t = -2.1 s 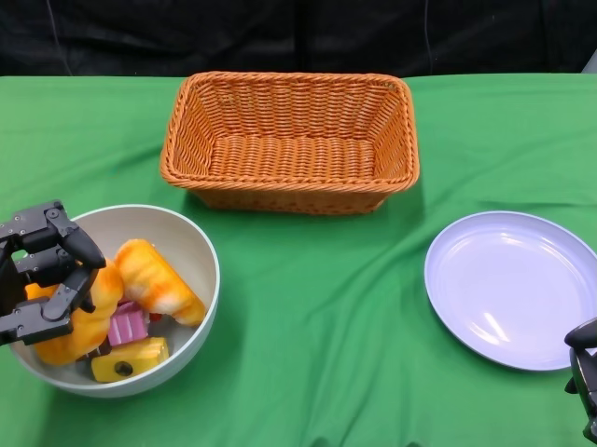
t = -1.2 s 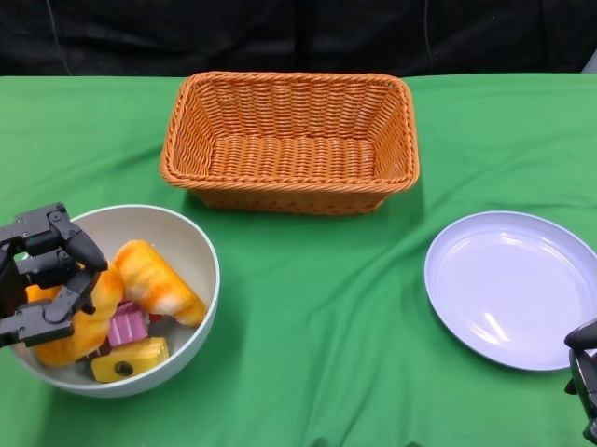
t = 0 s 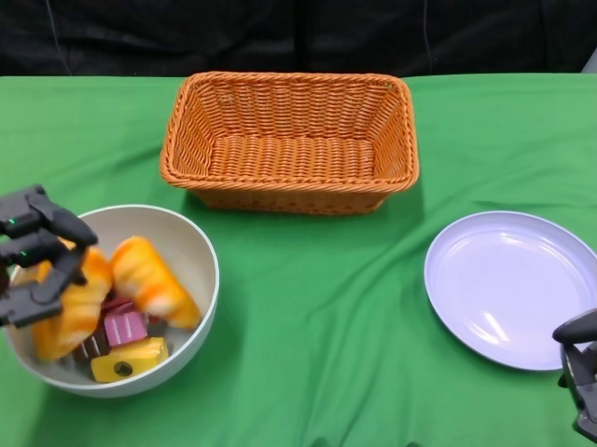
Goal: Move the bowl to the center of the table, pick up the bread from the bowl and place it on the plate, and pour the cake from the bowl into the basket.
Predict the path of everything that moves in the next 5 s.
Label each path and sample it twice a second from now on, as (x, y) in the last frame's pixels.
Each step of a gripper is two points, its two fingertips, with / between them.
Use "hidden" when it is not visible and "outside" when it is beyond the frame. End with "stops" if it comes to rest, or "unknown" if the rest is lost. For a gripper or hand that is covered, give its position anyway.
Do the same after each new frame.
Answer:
gray bowl: (111, 300) (110, 300) (109, 301) (109, 301) (109, 301) (109, 301) (113, 300) (139, 307) (164, 313) (186, 320) (196, 326)
croissant: (154, 283) (153, 285) (152, 286) (152, 287) (152, 287) (152, 287) (157, 286) (181, 292) (205, 297) (226, 302) (232, 302)
ring-shaped bread: (70, 301) (69, 302) (68, 303) (68, 304) (68, 304) (68, 303) (72, 302) (97, 311) (122, 320) (143, 329) (153, 341)
yellow cake slice: (131, 359) (130, 360) (129, 361) (129, 361) (129, 361) (129, 361) (132, 360) (158, 367) (184, 374) (208, 381) (224, 384)
purple striped cake slice: (125, 326) (124, 326) (123, 327) (123, 327) (123, 327) (123, 327) (126, 326) (152, 332) (179, 339) (202, 345) (214, 349)
chocolate cake slice: (91, 340) (90, 340) (90, 341) (90, 341) (90, 341) (90, 341) (92, 340) (119, 348) (145, 355) (168, 363) (183, 370)
left gripper: (81, 250)/(95, 241) outside outside outside (11, 224)/(11, 210) (10, 190)/(23, 202) (17, 175)/(39, 199) (38, 179)/(66, 210) (59, 182)/(92, 221) (79, 188)/(115, 233) (91, 214)/(121, 260)
right gripper: (563, 345)/(553, 335) (557, 345)/(547, 336) (550, 346)/(541, 338) (546, 347)/(537, 338) (543, 348)/(533, 339) (540, 350)/(529, 342) (533, 351)/(521, 343) (531, 351)/(519, 342) (529, 350)/(517, 341) stops

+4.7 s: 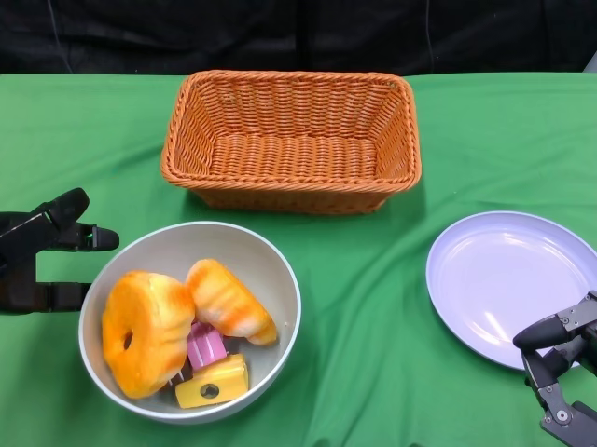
gray bowl: (189, 322) (200, 328) (216, 328) (237, 328) (270, 328) (291, 328) (312, 328) (299, 328) stops
croissant: (229, 302) (235, 302) (249, 303) (267, 304) (297, 304) (316, 305) (336, 306) (326, 304) stops
ring-shaped bread: (146, 332) (157, 346) (174, 348) (196, 349) (229, 348) (251, 348) (272, 348) (257, 348) stops
yellow cake slice: (213, 383) (231, 386) (245, 386) (263, 386) (295, 386) (313, 386) (332, 386) (324, 386) stops
purple striped cake slice: (205, 346) (219, 351) (233, 353) (252, 354) (284, 354) (302, 354) (321, 355) (312, 353) stops
chocolate cake slice: (173, 366) (189, 372) hidden hidden hidden hidden hidden hidden hidden hidden hidden
left gripper: (84, 193)/(118, 240) (96, 228)/(123, 274) (99, 219)/(136, 270) (107, 213)/(153, 267) (134, 214)/(183, 268) (152, 211)/(200, 264) (171, 209)/(218, 261) (107, 174)/(154, 219) (66, 165)/(93, 160) (54, 165)/(71, 131) (80, 207)/(88, 190)
right gripper: (524, 351)/(513, 341) (524, 351)/(513, 341) (521, 350)/(510, 340) (518, 348)/(507, 338) (518, 346)/(506, 336) (519, 346)/(507, 336) (521, 346)/(508, 336) (522, 347)/(509, 337) (526, 347)/(513, 337) (528, 346)/(515, 337) (445, 375)/(424, 285)

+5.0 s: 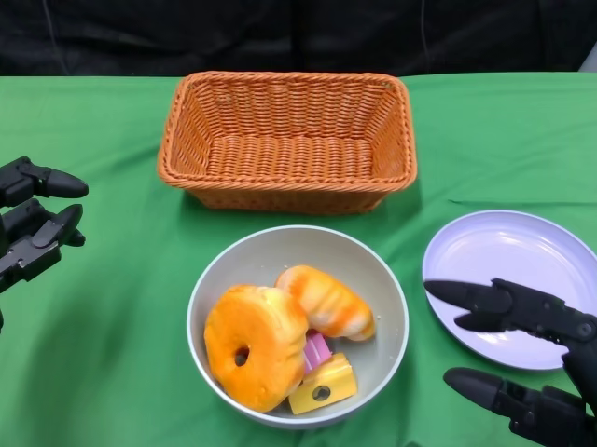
croissant: (326, 304) (326, 304) (326, 304) (326, 304) (326, 304) (323, 302) (321, 295) (319, 292) (316, 278) (315, 264) (369, 268)
right gripper: (445, 375)/(424, 285) (349, 356)/(332, 235) (318, 343)/(304, 233) (325, 333)/(316, 242) (315, 328)/(300, 247) (311, 335)/(298, 259) (305, 332)/(291, 251) (304, 327)/(284, 252) (299, 308)/(280, 240) (297, 291)/(281, 225) (356, 293)/(346, 224)

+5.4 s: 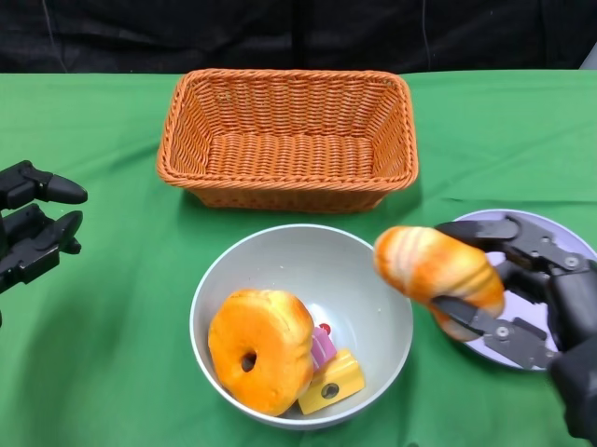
croissant: (440, 277) (499, 281) (496, 302) (493, 300) (483, 322) (485, 324) (489, 330) (489, 330) (489, 330) hidden hidden
left gripper: (80, 212)/(87, 197) (76, 208)/(84, 192) (75, 208)/(81, 193) (72, 208)/(78, 193) (72, 208)/(78, 193) (72, 208)/(78, 193) (72, 208)/(78, 193) (71, 209)/(78, 194) (72, 208)/(79, 193) (75, 204)/(82, 189) (79, 200)/(86, 185)
right gripper: (432, 301)/(433, 228) (492, 292)/(510, 227) (490, 306)/(506, 249) (485, 308)/(501, 248) (490, 326)/(518, 246) (491, 332)/(526, 247) (475, 315)/(507, 226) (453, 327)/(473, 233) (389, 332)/(397, 225) (340, 330)/(336, 232) (291, 329)/(275, 238)

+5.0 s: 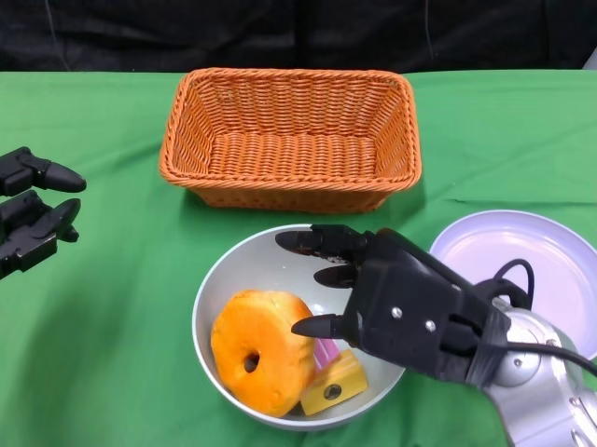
gray bowl: (302, 327) (302, 327) (302, 327) (299, 331) (291, 331) (283, 331) stops
ring-shaped bread: (263, 351) (263, 351) (263, 351) (255, 350) (247, 335) (239, 317) (242, 306) (237, 295) (229, 289) (264, 263) (332, 233)
yellow cake slice: (332, 383) (332, 383) (332, 383) (324, 389) (306, 392) (285, 394) (278, 391) stops
purple striped cake slice: (318, 349) (318, 349) (318, 349) (313, 355) (304, 351) (292, 346) (291, 339) (287, 342) stops
right gripper: (291, 329)/(275, 238) (283, 334)/(269, 247) (288, 343)/(279, 277) (277, 340)/(270, 287) (266, 324)/(261, 276) (256, 306)/(252, 261) (258, 296)/(254, 251) (256, 289)/(248, 239) (252, 287)/(240, 230) (292, 264)/(279, 200) (366, 245)/(362, 175)

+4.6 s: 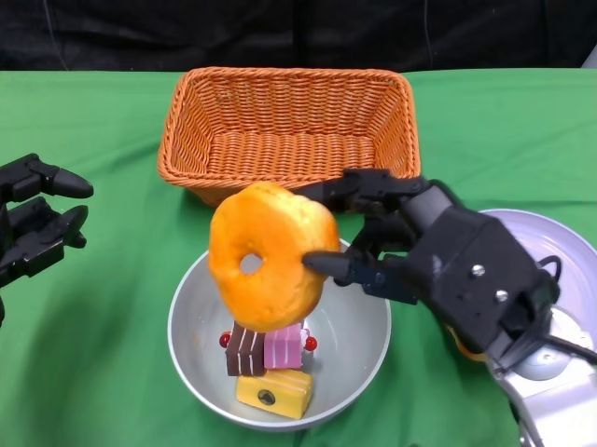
ring-shaped bread: (273, 256) (346, 227) (417, 220) (459, 226) (500, 232) (533, 240) (528, 251) (524, 262) (523, 264) (524, 245) (519, 243)
left gripper: (87, 207)/(93, 191) (85, 208)/(91, 193) (81, 207)/(88, 192) (78, 207)/(85, 192) (75, 208)/(82, 193) (73, 209)/(79, 193) stops
right gripper: (302, 259)/(289, 193) (382, 241)/(380, 170) (458, 240)/(464, 173) (487, 250)/(493, 187) (517, 260)/(523, 200) (539, 269)/(544, 213) (535, 281)/(532, 225) (531, 292)/(519, 238) (525, 299)/(514, 244) (517, 300)/(511, 231) (510, 298)/(505, 230)

